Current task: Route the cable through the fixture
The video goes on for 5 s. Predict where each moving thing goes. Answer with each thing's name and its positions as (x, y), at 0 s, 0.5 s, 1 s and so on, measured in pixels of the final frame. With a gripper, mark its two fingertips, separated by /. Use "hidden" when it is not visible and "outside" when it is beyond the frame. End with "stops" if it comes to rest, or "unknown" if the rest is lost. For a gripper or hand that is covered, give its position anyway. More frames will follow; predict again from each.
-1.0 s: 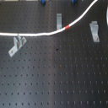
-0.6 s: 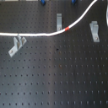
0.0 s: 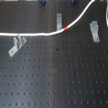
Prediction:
white cable with red band: (55, 33) (54, 33) (55, 31) (55, 28) (55, 28) (54, 28) (54, 28) (54, 27) (54, 26) (54, 28) (54, 29)
robot gripper: (102, 1)/(102, 0) (100, 2)/(99, 1) (94, 5)/(93, 3) (88, 9)/(87, 6) (86, 14)/(86, 11) (85, 18)/(85, 15) (84, 19)/(84, 16) (84, 19)/(84, 16) (84, 18)/(84, 15) (83, 22)/(83, 19) (83, 25)/(83, 22)

